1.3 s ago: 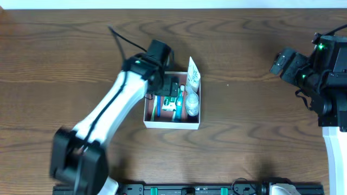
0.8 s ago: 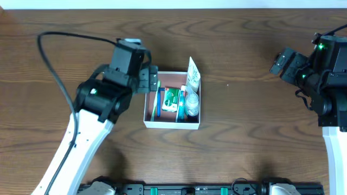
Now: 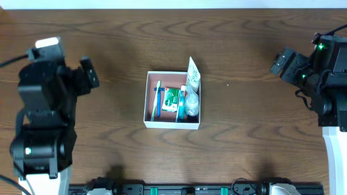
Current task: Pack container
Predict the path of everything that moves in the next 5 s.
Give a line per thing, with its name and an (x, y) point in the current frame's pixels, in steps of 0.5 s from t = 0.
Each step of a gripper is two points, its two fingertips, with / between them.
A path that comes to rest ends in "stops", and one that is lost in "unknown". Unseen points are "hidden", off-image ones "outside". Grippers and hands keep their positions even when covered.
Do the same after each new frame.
left gripper: (85, 58)/(46, 62) (109, 98)/(71, 100) (118, 114)/(82, 115) (123, 120)/(88, 121) (127, 126)/(93, 126) stops
right gripper: (275, 62)/(307, 81) (275, 62)/(307, 81) (275, 62)/(307, 81) (275, 62)/(307, 81) (275, 62)/(307, 81) (276, 63)/(307, 82) (273, 80)/(307, 93) (265, 105)/(300, 112) (256, 124)/(290, 128) (254, 122)/(288, 125) (254, 122)/(288, 125)

